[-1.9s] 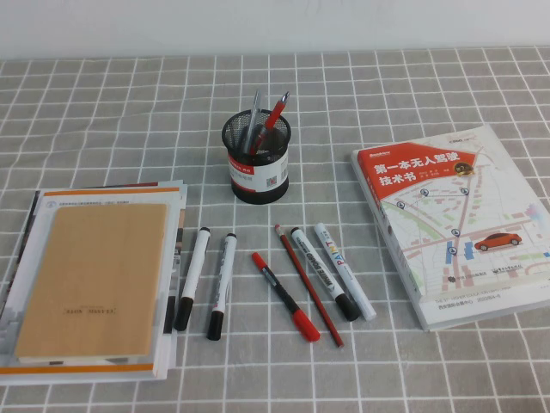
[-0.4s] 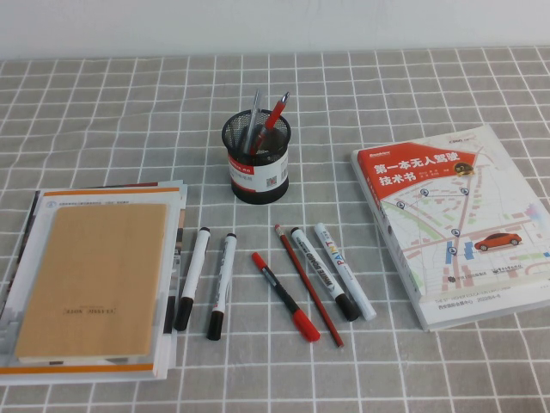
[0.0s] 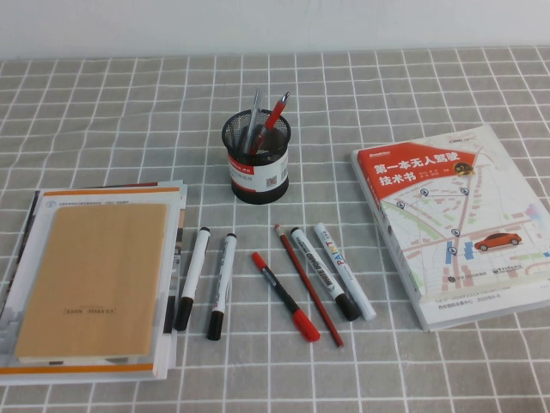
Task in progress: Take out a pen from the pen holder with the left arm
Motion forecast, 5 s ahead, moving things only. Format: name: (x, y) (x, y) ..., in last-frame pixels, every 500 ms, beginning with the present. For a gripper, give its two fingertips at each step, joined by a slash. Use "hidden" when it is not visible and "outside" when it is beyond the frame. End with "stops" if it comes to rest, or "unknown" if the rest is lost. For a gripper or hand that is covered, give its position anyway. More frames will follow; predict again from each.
black robot gripper: outside outside outside (67, 177)/(82, 132) (123, 142)/(135, 104) (166, 105)/(175, 73) (176, 82)/(183, 51) (193, 85)/(201, 57) (216, 104)/(227, 79) (239, 123)/(253, 102) (239, 108)/(253, 89)

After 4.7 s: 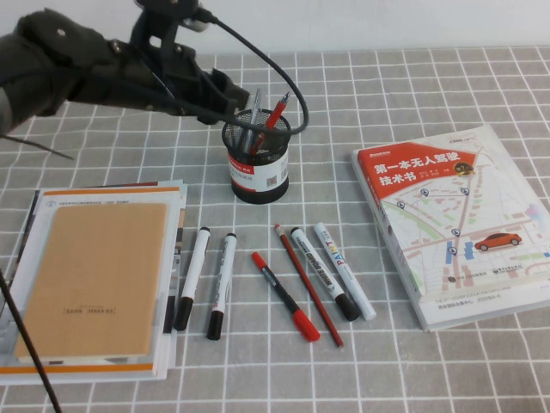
silver-gray pen: (249, 137) (249, 137) (249, 137) (250, 137) (254, 137) (254, 137) (253, 136) (246, 111) (201, 68) (191, 213) (202, 267)
red pen with silver tip: (266, 132) (266, 132) (266, 132) (266, 132) (266, 132) (266, 133) (267, 134) (272, 145) stops
black robot gripper: (233, 115)/(248, 96) (243, 104)/(257, 85) (254, 92)/(265, 74) (265, 97)/(274, 83) (263, 98)/(268, 87) (263, 100)/(267, 91) (263, 99)/(267, 90) (257, 70)/(261, 61) (211, 6)/(216, 0) (204, 153)/(209, 144) (212, 213)/(217, 204)

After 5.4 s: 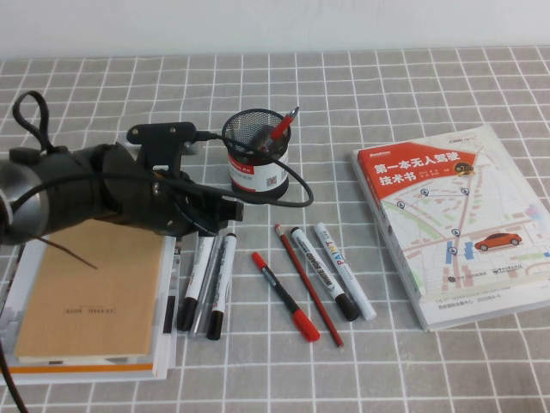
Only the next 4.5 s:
black robot gripper: (219, 227)/(224, 217) (217, 194)/(222, 173) (150, 275)/(150, 198) outside outside outside outside outside outside outside

